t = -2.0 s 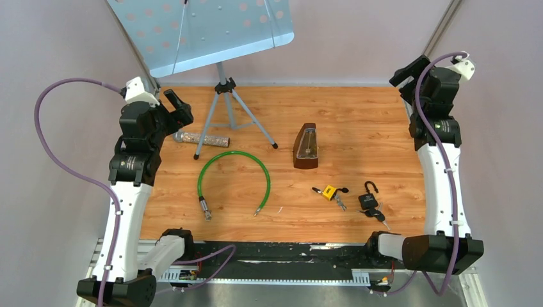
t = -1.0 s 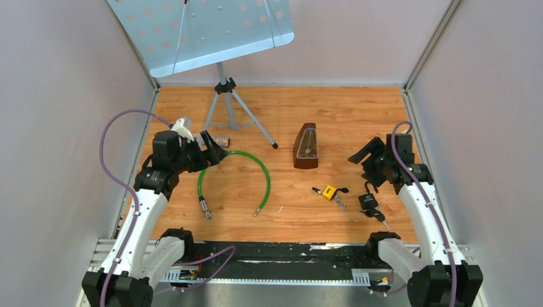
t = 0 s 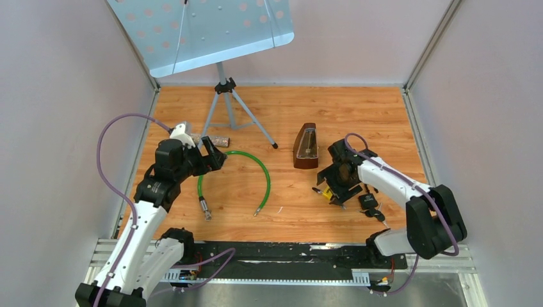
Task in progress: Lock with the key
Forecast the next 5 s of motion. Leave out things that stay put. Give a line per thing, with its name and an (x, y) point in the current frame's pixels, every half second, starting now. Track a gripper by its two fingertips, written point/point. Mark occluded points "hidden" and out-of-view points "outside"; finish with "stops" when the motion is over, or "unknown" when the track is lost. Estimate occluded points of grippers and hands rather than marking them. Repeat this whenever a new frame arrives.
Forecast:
yellow padlock: (328, 193) (325, 189) (319, 185) (299, 174) (280, 171) (273, 172) (270, 170) stops
silver keys: (340, 203) (337, 199) (331, 195) hidden hidden hidden hidden hidden hidden (268, 180) hidden
robot's left gripper: (204, 161)/(225, 156) (203, 163)/(224, 157) (203, 161)/(223, 156) (245, 173)/(262, 172) (262, 171)/(279, 173) (258, 167)/(270, 168) (258, 169)/(271, 171) (259, 169)/(270, 171) (267, 167)/(273, 168) (260, 171)/(266, 173) (266, 168)/(271, 173)
robot's right gripper: (319, 184)/(331, 201) (324, 187)/(333, 200) (317, 181)/(322, 190) (288, 166)/(290, 176) (275, 165)/(276, 176) (269, 166)/(270, 177) (266, 164)/(267, 175) (267, 163)/(267, 174) (264, 164)/(265, 175) (275, 164)/(276, 190) (302, 155)/(312, 163)

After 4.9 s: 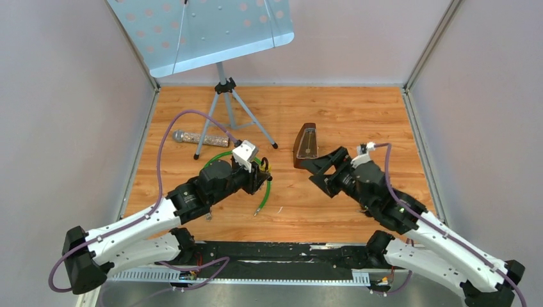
yellow padlock: (265, 168) (271, 167) (276, 166) (274, 165) (275, 159) (280, 145) (280, 139) (279, 138) (279, 137) (283, 160) (280, 170)
silver keys: hidden hidden hidden hidden (270, 165) (269, 157) (269, 151) hidden hidden hidden hidden
robot's left gripper: (264, 169)/(269, 173) (274, 168)/(279, 173) (274, 168)/(279, 173) (271, 165)/(276, 170) (264, 156)/(281, 173) (270, 146)/(282, 161) (271, 132)/(284, 152) (274, 130)/(284, 145) (282, 136)/(285, 140) (285, 156)/(288, 163) (276, 170)/(278, 177)
robot's right gripper: (301, 163)/(310, 177) (281, 153)/(295, 153) (279, 156)/(288, 155) (274, 158)/(278, 158) (275, 158)/(276, 158) (290, 140)/(291, 140) (291, 133)/(292, 133) (290, 133)/(291, 133) (290, 132)/(291, 132) (293, 150)/(301, 147) (292, 173)/(303, 165)

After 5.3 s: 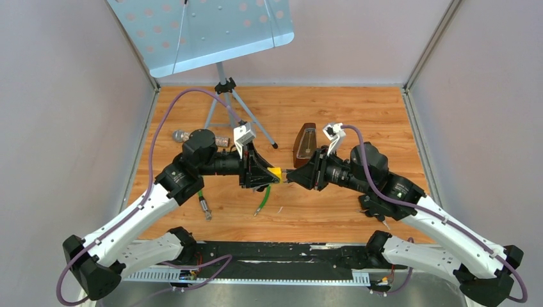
yellow padlock: (277, 175) (280, 170) (281, 172) (280, 175) (279, 176) (278, 177) (276, 178) (278, 177) (280, 169) (280, 161) (279, 159)
silver keys: (257, 186) (261, 177) hidden hidden hidden hidden hidden hidden (268, 176) stops
robot's left gripper: (278, 173)/(279, 180) (283, 169)/(283, 174) (282, 172)/(282, 177) (281, 175)/(280, 181) (279, 177)/(279, 182) (278, 177)/(278, 182) (278, 177)/(278, 182) (278, 177)/(278, 182) (281, 166)/(282, 170) (282, 161)/(283, 161) (280, 156)/(280, 155)
robot's right gripper: (288, 174)/(291, 173) (292, 168)/(293, 168) (293, 170)/(301, 163) (289, 173)/(293, 168) (291, 180)/(293, 177) (287, 180)/(287, 179) (281, 181)/(282, 180) (280, 179)/(281, 179) (288, 170)/(296, 167) (281, 154)/(286, 154) (280, 144)/(281, 144)

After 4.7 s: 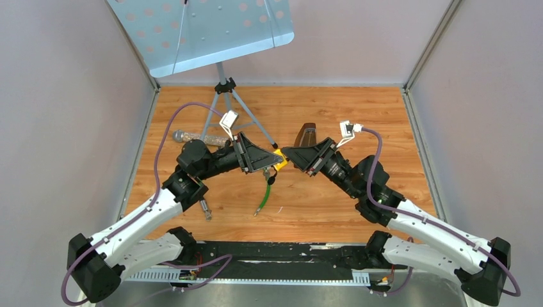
yellow padlock: (280, 159) (278, 159) (285, 161) (289, 161) (289, 162) (290, 166) (290, 168) (286, 168) (286, 162) (288, 156) (284, 149)
silver keys: (267, 173) (266, 173) (272, 175) (276, 175) (277, 175) (277, 177) (275, 178) (272, 177) (271, 171) (274, 163) (272, 159)
robot's left gripper: (281, 158)/(282, 157) (279, 157)/(280, 155) (277, 158)/(280, 164) (280, 167)/(280, 175) (280, 172)/(280, 175) (279, 173)/(279, 173) (278, 174)/(278, 174) (271, 180)/(271, 180) (275, 167)/(275, 167) (275, 158)/(275, 158) (273, 153)/(273, 153)
robot's right gripper: (282, 148)/(284, 148) (280, 146)/(280, 146) (292, 147)/(293, 147) (294, 149)/(294, 149) (293, 149)/(294, 149) (297, 152)/(297, 152) (300, 157)/(301, 157) (295, 167)/(295, 166) (290, 148)/(291, 146) (284, 145)/(288, 142) (278, 147)/(281, 146)

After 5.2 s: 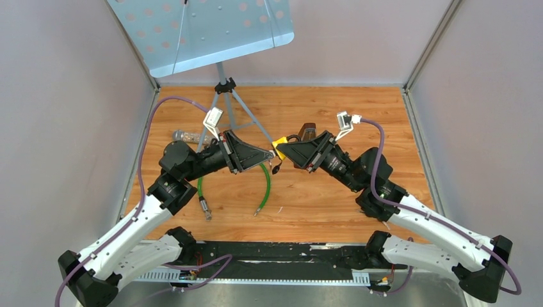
yellow padlock: (283, 147) (285, 154) (316, 141) (337, 146) (351, 156) (352, 166) (351, 169) stops
silver keys: (271, 157) (273, 164) (272, 165) (292, 170) (318, 166) (336, 159) hidden hidden (333, 161) stops
black-headed keys: (376, 215) (376, 215) (376, 215) (376, 215) (376, 215) (376, 215) (376, 215) (376, 216) (375, 216) (363, 216) (357, 216)
robot's left gripper: (272, 153)/(272, 153) (272, 159)/(272, 159) (269, 162)/(269, 162) (289, 172)/(289, 172) (325, 159)/(325, 159) (337, 157)/(337, 157) (331, 159)/(340, 163) (325, 164)/(336, 170) (293, 171)/(315, 180) (286, 171)/(308, 180) (283, 173)/(305, 183)
robot's right gripper: (278, 145)/(279, 145) (282, 151)/(284, 150) (312, 137)/(313, 136) (333, 130)/(337, 133) (355, 156)/(359, 161) (349, 161)/(353, 166) (346, 161)/(353, 170) (356, 155)/(370, 174) (360, 179)/(376, 200) (349, 188)/(364, 210) (353, 195)/(368, 213)

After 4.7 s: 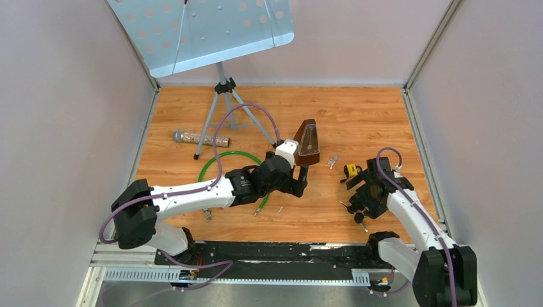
black padlock: (361, 198) (360, 195) (353, 179) (345, 164) (333, 154) (332, 148) (332, 147) (329, 149) (325, 152) (323, 157) (298, 150)
black-headed keys: (357, 216) (356, 213) (348, 198) (339, 184) (324, 172) (323, 164) (322, 165) (316, 167) hidden hidden (279, 162)
robot's left gripper: (284, 173)/(306, 183) (282, 173)/(305, 182) (278, 170)/(301, 178) (288, 168)/(308, 179) (306, 156)/(324, 171) (313, 149)/(333, 164) (316, 144)/(334, 161) (320, 139)/(338, 152) (323, 140)/(339, 150) (330, 148)/(337, 153) (302, 146)/(308, 150)
robot's right gripper: (349, 189)/(364, 211) (353, 196)/(365, 211) (351, 192)/(362, 204) (338, 162)/(347, 173) (320, 150)/(327, 162) (326, 143)/(330, 157) (324, 142)/(328, 156) (323, 143)/(325, 157) (322, 145)/(324, 159) (322, 142)/(326, 165) (332, 151)/(347, 160)

